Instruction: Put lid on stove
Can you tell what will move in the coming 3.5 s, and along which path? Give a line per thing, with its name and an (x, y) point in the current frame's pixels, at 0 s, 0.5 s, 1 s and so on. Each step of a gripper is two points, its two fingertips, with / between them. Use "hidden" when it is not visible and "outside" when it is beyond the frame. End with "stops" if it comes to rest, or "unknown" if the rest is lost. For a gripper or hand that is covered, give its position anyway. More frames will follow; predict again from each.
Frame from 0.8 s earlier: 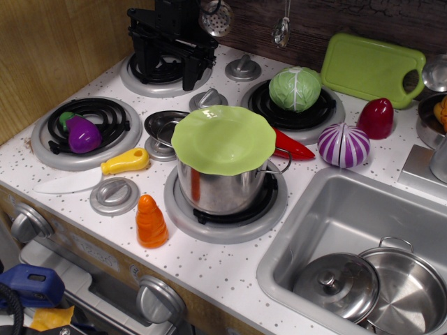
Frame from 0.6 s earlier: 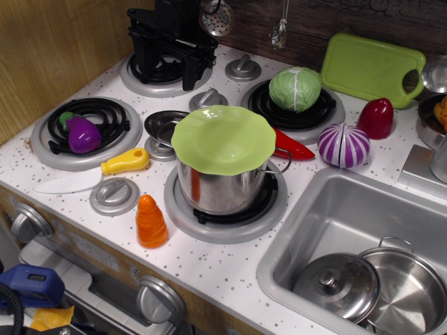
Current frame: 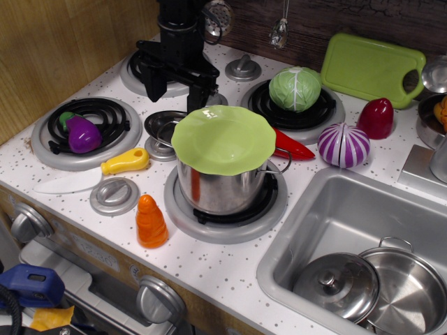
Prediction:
small shiny metal lid: (182, 131) (182, 131) (182, 131) (182, 131) (181, 132) (175, 128) (150, 102) (136, 80)
black robot gripper: (155, 101)/(194, 115) (159, 106)/(198, 120) (166, 110)/(205, 124) (170, 119)/(202, 130) (174, 125)/(197, 133) (172, 121)/(186, 127) (145, 96)/(159, 104) (131, 76)/(143, 84)

